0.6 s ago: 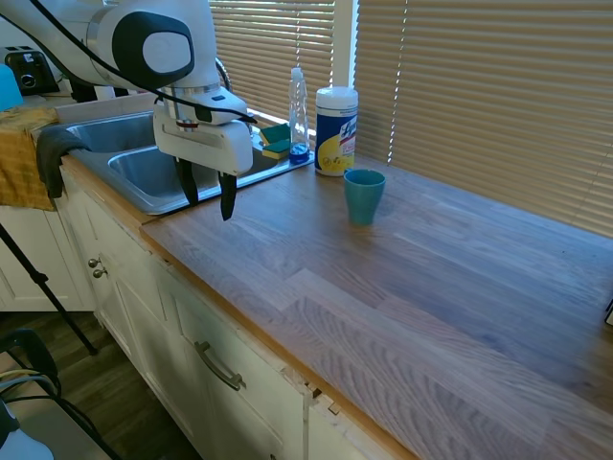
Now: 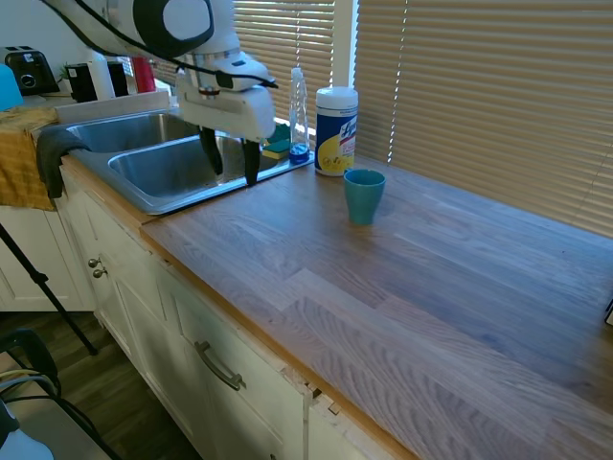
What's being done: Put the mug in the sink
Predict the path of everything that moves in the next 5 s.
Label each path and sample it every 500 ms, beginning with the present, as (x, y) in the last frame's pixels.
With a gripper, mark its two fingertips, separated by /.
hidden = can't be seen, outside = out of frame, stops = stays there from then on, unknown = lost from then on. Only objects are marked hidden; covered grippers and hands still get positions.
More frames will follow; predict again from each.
teal mug: (364, 195) (364, 195) (364, 195) (364, 196) (364, 196) (365, 196) (358, 197) (351, 195) (338, 180) (279, 129) (223, 135)
gripper: (252, 185)/(222, 174) (306, 153)/(280, 143) (348, 160)/(327, 146) (363, 183)/(343, 169) (361, 193)/(341, 179) (359, 198)/(339, 185) (349, 195)/(337, 187) (342, 192)/(339, 190) (335, 175)/(334, 175) (259, 118)/(259, 117) (215, 136)/(215, 136)

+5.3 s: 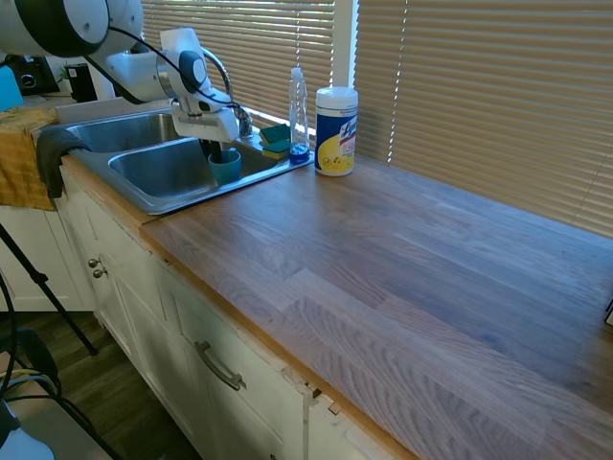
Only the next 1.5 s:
gripper: (218, 176)/(218, 176) (216, 208)/(216, 208) (218, 208)/(217, 208) (222, 203)/(216, 201)

